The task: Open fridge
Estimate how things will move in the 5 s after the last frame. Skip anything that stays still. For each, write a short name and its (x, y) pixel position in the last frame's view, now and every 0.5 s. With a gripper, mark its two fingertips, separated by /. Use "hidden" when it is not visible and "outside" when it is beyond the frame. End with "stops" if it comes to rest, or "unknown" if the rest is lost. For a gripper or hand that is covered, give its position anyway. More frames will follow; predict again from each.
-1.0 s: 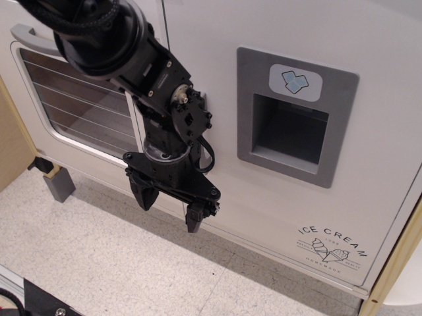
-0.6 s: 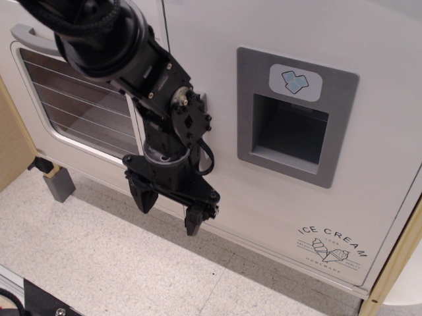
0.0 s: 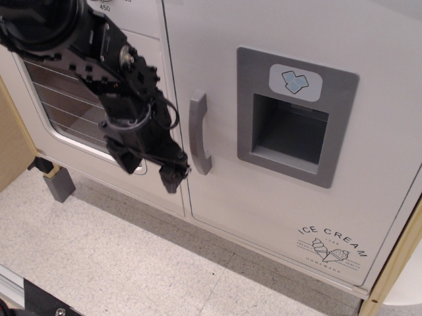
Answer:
white toy fridge door: (294, 126) (294, 126) (294, 126) (292, 128) (289, 130) (281, 136) (276, 140) (279, 136) (282, 134) (280, 136) (272, 146)
black robot gripper: (130, 173)/(171, 192) (150, 134)/(193, 148) (166, 126)/(210, 140) (173, 129)/(206, 140) (179, 136)/(196, 142) (158, 168)/(180, 179) (86, 198)/(130, 221) (52, 149)/(101, 155) (58, 78)/(111, 73) (92, 56)/(142, 56) (104, 71)/(155, 74)

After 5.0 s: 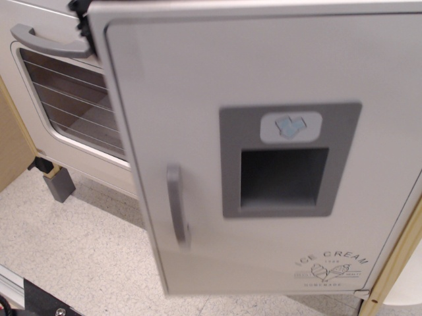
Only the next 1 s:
white toy fridge door: (272, 146) (282, 190) (303, 224)
black robot gripper: (104, 71)/(155, 74) (108, 121)/(165, 137) (112, 174)/(170, 214)

